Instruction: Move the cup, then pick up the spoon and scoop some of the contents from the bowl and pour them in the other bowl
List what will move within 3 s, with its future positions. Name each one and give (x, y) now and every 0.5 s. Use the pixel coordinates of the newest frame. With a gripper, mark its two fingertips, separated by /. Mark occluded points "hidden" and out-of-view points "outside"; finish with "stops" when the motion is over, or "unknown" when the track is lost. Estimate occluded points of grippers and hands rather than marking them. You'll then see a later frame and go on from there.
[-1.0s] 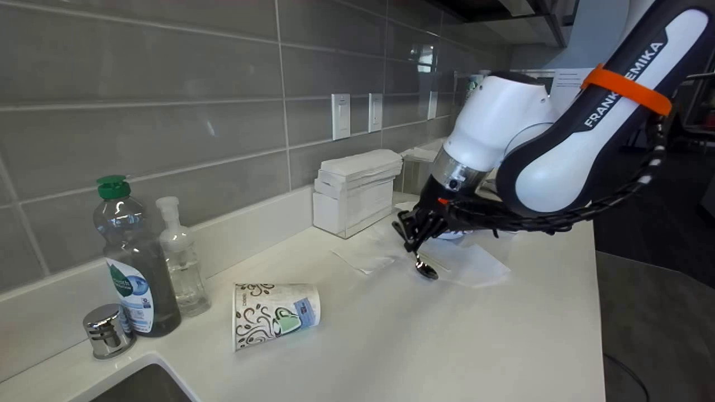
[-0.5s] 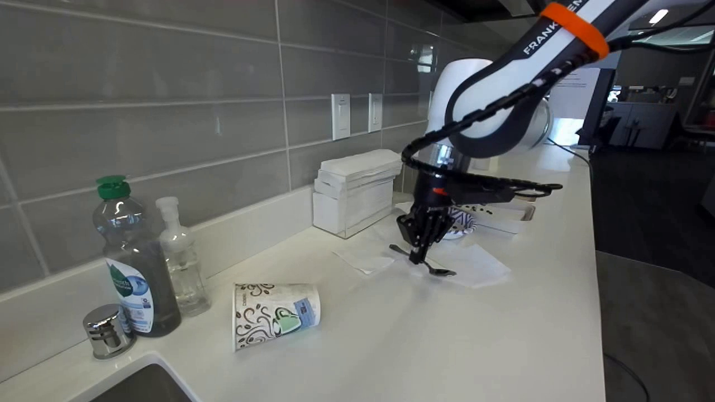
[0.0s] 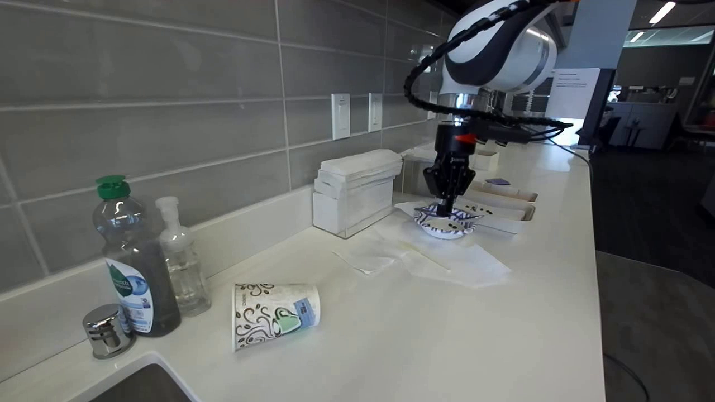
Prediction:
metal spoon: (451, 217) (448, 220) (440, 231) (435, 239) (433, 243) stops
gripper: (446, 217)/(443, 217) (444, 221)/(441, 221) (434, 232)/(431, 232) (430, 239)/(428, 240) (429, 243)/(426, 244) (428, 238)/(418, 243) (442, 207)/(421, 217)

